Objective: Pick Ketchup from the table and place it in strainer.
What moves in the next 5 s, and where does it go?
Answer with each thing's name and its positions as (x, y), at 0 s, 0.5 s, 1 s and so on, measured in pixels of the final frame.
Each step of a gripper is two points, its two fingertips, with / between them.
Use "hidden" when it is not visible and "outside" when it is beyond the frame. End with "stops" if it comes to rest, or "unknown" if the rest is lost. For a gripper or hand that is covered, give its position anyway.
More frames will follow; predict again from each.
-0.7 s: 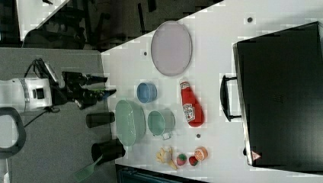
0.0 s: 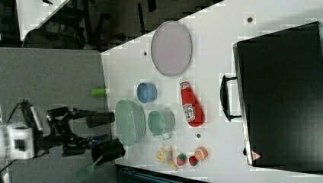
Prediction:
red ketchup bottle: (192, 105) (192, 105) (192, 105) (192, 105) (192, 105) (192, 105) (175, 106) (156, 108) (132, 111) (109, 113) (107, 117)
robot gripper: (96, 113)/(108, 137) (122, 108)/(132, 123) (148, 102)/(155, 110) (174, 97)/(178, 96) (186, 103)/(191, 103) (197, 110)/(202, 111) (181, 112)/(186, 113) (163, 114)/(168, 115) (139, 117)/(144, 117) (115, 119)/(120, 120) (113, 123)/(117, 124)

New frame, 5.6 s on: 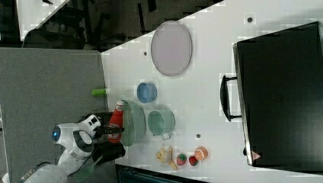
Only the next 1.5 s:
red ketchup bottle: (116, 123) (121, 124) (126, 124) (130, 124)
robot gripper: (120, 129)/(124, 130) (103, 121)/(110, 125) (86, 113)/(96, 121) (72, 107)/(84, 117)

